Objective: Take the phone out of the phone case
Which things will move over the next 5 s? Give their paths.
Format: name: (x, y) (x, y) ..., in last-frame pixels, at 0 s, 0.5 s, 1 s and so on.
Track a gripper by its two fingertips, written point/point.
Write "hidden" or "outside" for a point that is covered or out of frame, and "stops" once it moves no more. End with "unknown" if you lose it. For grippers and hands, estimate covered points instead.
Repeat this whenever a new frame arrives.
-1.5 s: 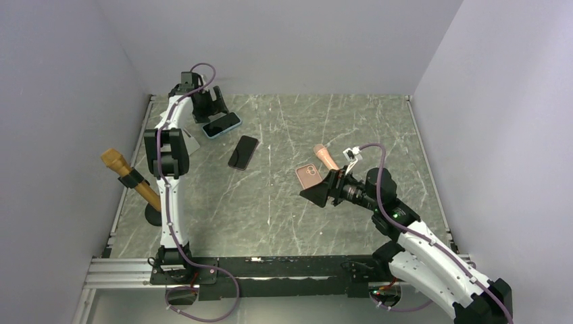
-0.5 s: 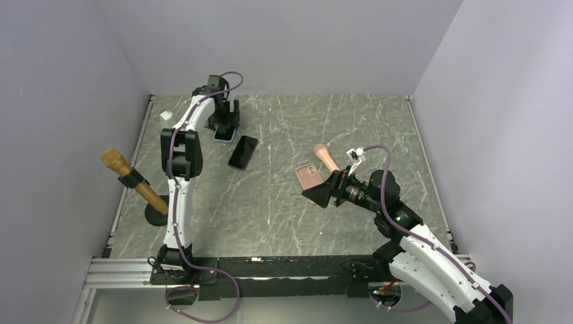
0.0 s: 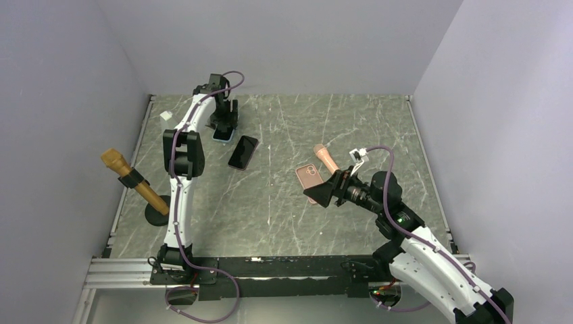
light blue phone case: (225, 128) (224, 128) (224, 128) (218, 118) (219, 112) (243, 122) (258, 144) (260, 143) (261, 143) (280, 142) (288, 139)
black phone: (225, 127) (224, 127) (224, 127) (218, 117) (219, 111) (243, 122) (257, 144) (259, 143) (260, 143) (279, 142) (288, 139)
robot's left gripper: (217, 130)/(235, 129) (217, 130)/(235, 130) (216, 129)/(234, 130) (209, 120)/(227, 122) (208, 114)/(228, 114) (233, 125)/(251, 120) (252, 154)/(263, 143) (253, 152)/(262, 141) (257, 155)/(266, 143) (254, 152)/(268, 141) (253, 120)/(263, 120)
robot's right gripper: (305, 190)/(318, 185) (307, 190)/(320, 186) (308, 190)/(322, 186) (308, 189)/(322, 186) (306, 189)/(321, 188) (297, 173)/(314, 175) (262, 182)/(282, 172) (256, 174)/(275, 160) (250, 159)/(262, 153) (271, 156)/(273, 156) (285, 145)/(286, 145)

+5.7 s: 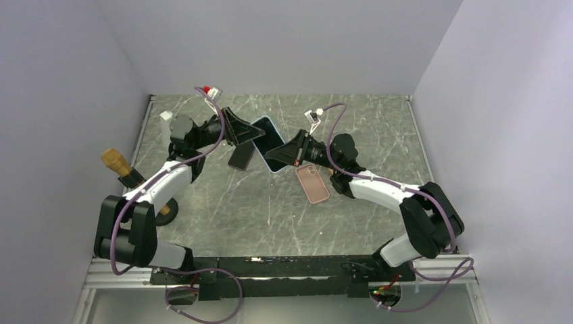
light blue phone case: (270, 144) (267, 148) (267, 150) (267, 154) (269, 158) (267, 161) (264, 165) (264, 161) (267, 147) stops
black phone: (270, 144) (267, 148) (267, 150) (267, 154) (269, 158) (267, 161) (264, 165) (264, 161) (267, 147) stops
robot's left gripper: (263, 129)/(264, 131) (265, 132)/(265, 133) (266, 136)/(266, 137) (266, 138)/(266, 138) (272, 143)/(271, 144) (272, 148)/(271, 149) (270, 146)/(269, 146) (269, 141)/(268, 141) (257, 123)/(257, 123) stops
robot's right gripper: (266, 153)/(266, 152) (261, 157)/(267, 156) (278, 174)/(285, 167) (280, 178)/(282, 175) (281, 182)/(281, 181) (281, 193)/(281, 191) (279, 194)/(277, 191) (279, 188)/(279, 181) (274, 188)/(278, 177) (274, 173)/(277, 168) (272, 174)/(272, 173)

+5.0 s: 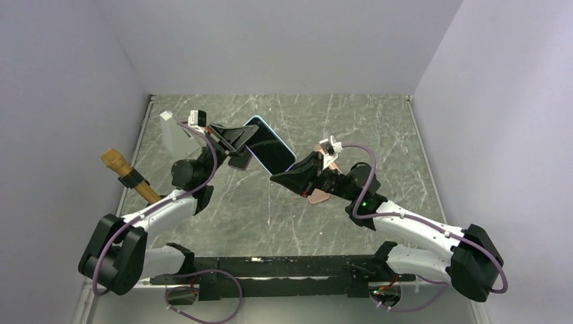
light blue phone case: (269, 146) (264, 149) (271, 154) (266, 166) (263, 172) (264, 174) (268, 177) stops
black phone: (269, 146) (264, 149) (271, 154) (266, 166) (263, 172) (264, 174) (268, 177) stops
robot's left gripper: (260, 126)/(258, 126) (255, 127)/(253, 126) (264, 133)/(263, 132) (262, 143)/(262, 143) (261, 151)/(262, 151) (263, 152)/(264, 152) (272, 158)/(272, 158) (269, 157)/(272, 163) (251, 172)/(256, 189) (256, 186)/(259, 196) (262, 188)/(264, 197)
robot's right gripper: (272, 174)/(272, 173) (267, 178)/(267, 175) (274, 185)/(278, 169) (292, 191)/(299, 185) (285, 188)/(286, 186) (276, 191)/(278, 189) stops

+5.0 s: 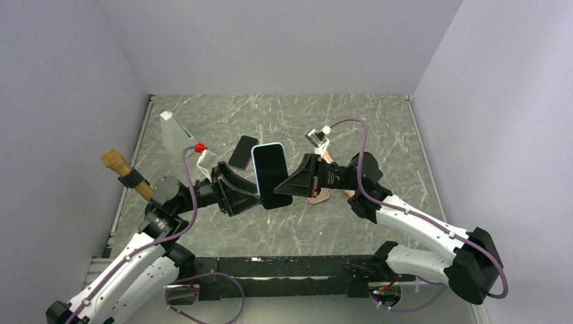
light blue phone case: (271, 175) (257, 173) (215, 167) (207, 173) (202, 176) (199, 179) (207, 182) (231, 185) (261, 194) (285, 197) (295, 197)
black phone: (271, 175) (273, 175) (278, 172) (279, 161) (268, 158) (260, 157) stops
robot's left gripper: (262, 187)/(264, 197) (270, 192)/(271, 192) (218, 185)/(219, 185) (209, 190)/(211, 190) (200, 199)/(202, 199) (200, 200)/(201, 200) (202, 199)/(203, 199) (226, 201)/(228, 201) (259, 212)/(260, 211) (285, 209)/(286, 208) (296, 211)/(297, 210)
robot's right gripper: (274, 189)/(274, 189) (273, 187)/(272, 187) (277, 183)/(278, 183) (278, 170)/(278, 170) (261, 166)/(261, 166) (254, 162)/(255, 163) (247, 154)/(258, 163) (272, 158)/(290, 161) (314, 171)/(335, 174) (325, 170)/(346, 173) (328, 171)/(349, 174)

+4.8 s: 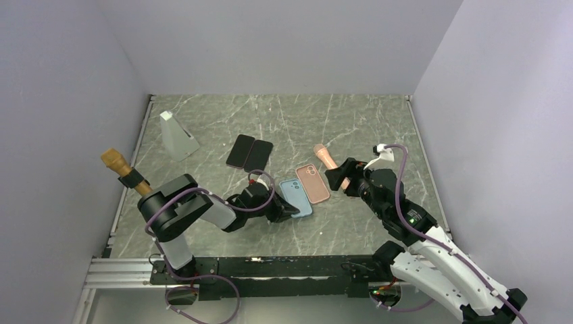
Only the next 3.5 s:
robot's left gripper: (297, 211)/(298, 210) (296, 208)/(297, 207) (297, 205)/(297, 205) (295, 207)/(300, 201) (295, 210)/(308, 195) (291, 215)/(308, 200) (259, 195)/(281, 191) (194, 160)/(219, 166)
robot's right gripper: (328, 171)/(348, 174) (329, 172)/(350, 175) (330, 173)/(351, 176) (332, 174)/(352, 178) (333, 175)/(354, 178) (335, 174)/(356, 178) (341, 174)/(363, 179) (352, 161)/(377, 166)

